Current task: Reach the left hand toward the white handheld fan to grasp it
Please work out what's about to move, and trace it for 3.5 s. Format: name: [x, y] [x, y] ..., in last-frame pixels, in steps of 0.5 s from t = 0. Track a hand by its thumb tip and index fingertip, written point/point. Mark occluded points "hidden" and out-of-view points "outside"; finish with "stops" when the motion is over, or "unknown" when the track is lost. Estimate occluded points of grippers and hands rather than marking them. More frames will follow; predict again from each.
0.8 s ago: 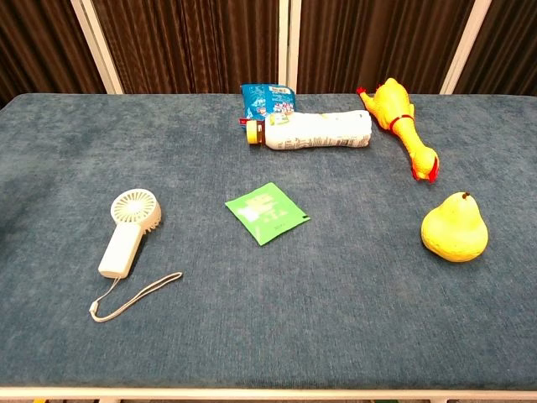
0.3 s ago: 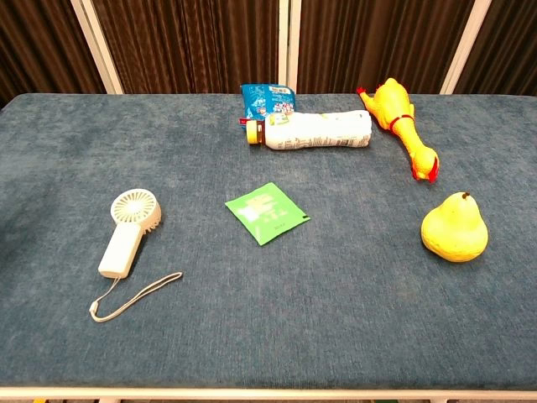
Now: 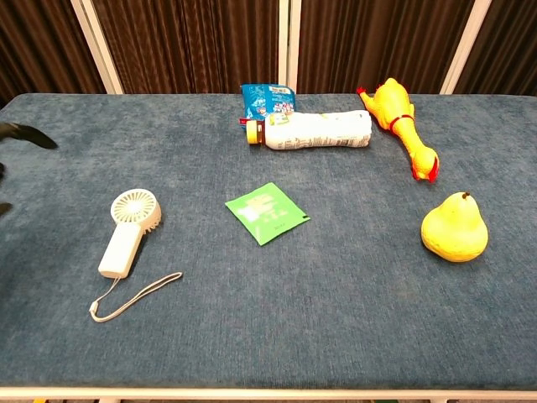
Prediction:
left robot hand: [11, 206]/[57, 147] [80, 263]/[129, 208] [81, 265]/[127, 216] [83, 268]/[127, 224] [83, 272]/[127, 228] [82, 274]/[127, 229] [84, 275]/[129, 229] [86, 275]/[130, 229]

